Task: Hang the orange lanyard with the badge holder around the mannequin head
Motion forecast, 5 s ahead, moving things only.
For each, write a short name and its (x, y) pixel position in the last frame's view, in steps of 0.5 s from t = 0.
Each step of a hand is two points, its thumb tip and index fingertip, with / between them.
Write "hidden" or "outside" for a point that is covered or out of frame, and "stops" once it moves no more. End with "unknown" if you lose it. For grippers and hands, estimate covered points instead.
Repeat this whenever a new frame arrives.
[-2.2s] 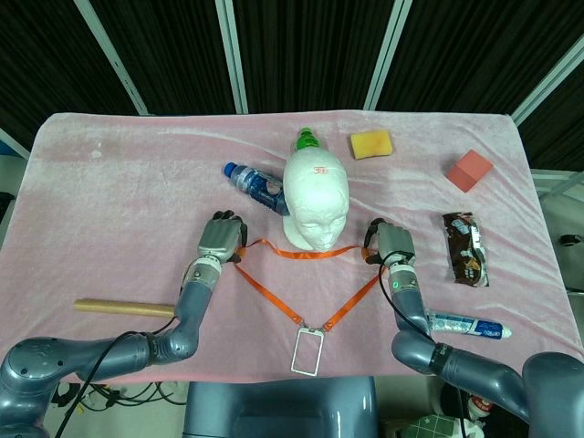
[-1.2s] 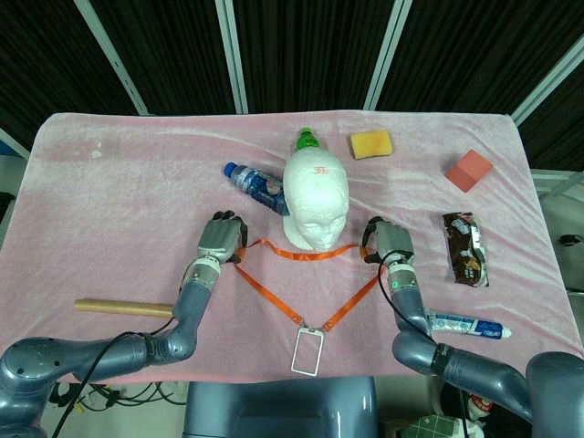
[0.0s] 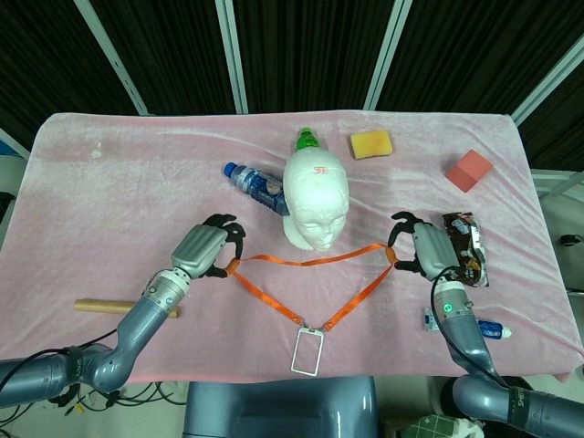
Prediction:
orange lanyard with badge holder: (311, 303) (318, 292) (324, 252) (325, 225) (320, 215) (317, 208) (312, 202) (308, 198) (303, 197) (301, 199) (302, 205)
left robot hand: (238, 259)/(238, 256) (251, 246)/(251, 244) (253, 222)/(252, 219) (243, 205)/(242, 202) (241, 193)/(239, 190) (243, 179)/(241, 176) (239, 166)/(236, 164) (234, 158)/(231, 156) (228, 153)/(226, 151) (224, 155)/(222, 153) (232, 166)/(229, 163)
right robot hand: (388, 248)/(390, 245) (394, 229)/(396, 226) (400, 203)/(402, 200) (411, 185)/(415, 183) (407, 171)/(410, 168) (393, 153)/(396, 151) (384, 144)/(387, 141) (379, 141)/(382, 139) (375, 141)/(377, 139) (373, 146)/(376, 143) (373, 150)/(376, 147)

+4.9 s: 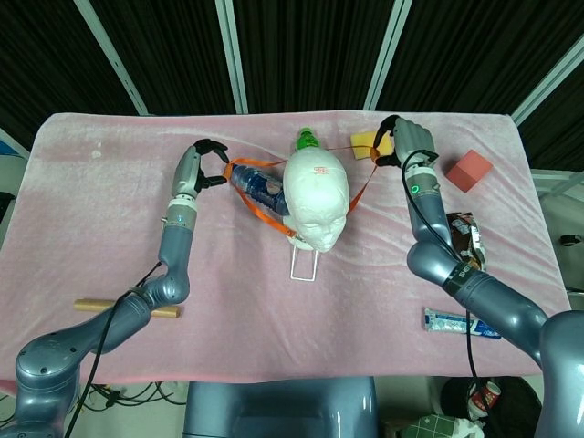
orange lanyard with badge holder: (301, 204) (303, 215) (304, 222) (304, 222) (304, 222) (304, 222) (304, 222) (304, 222) (304, 222) (304, 223) (307, 231)
left robot hand: (231, 164)/(228, 162) (242, 178)/(231, 150) (247, 190)/(233, 141) (236, 201)/(232, 150) (198, 229)/(201, 175) (138, 269)/(138, 214) (97, 301)/(89, 247) (90, 303)/(81, 251) stops
right robot hand: (372, 150)/(375, 147) (374, 154)/(376, 138) (399, 150)/(404, 124) (441, 154)/(448, 131) (458, 199)/(459, 180) (436, 261)/(427, 247) (383, 294)/(369, 287) (338, 291)/(324, 277) (321, 283)/(309, 269) (321, 286)/(312, 278) (325, 292)/(320, 295)

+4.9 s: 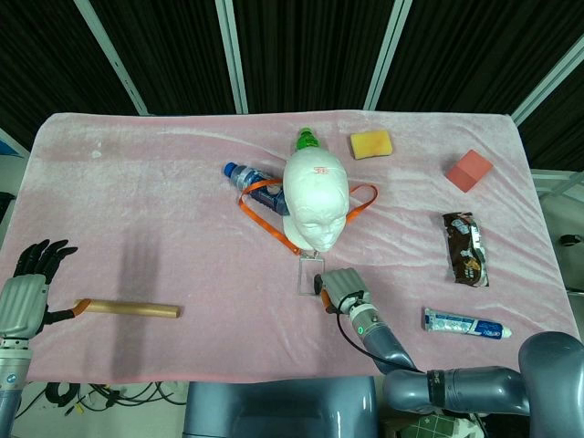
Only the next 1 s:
right robot hand: (323, 290)/(318, 293) (331, 297)/(327, 302) (342, 293)/(332, 264)

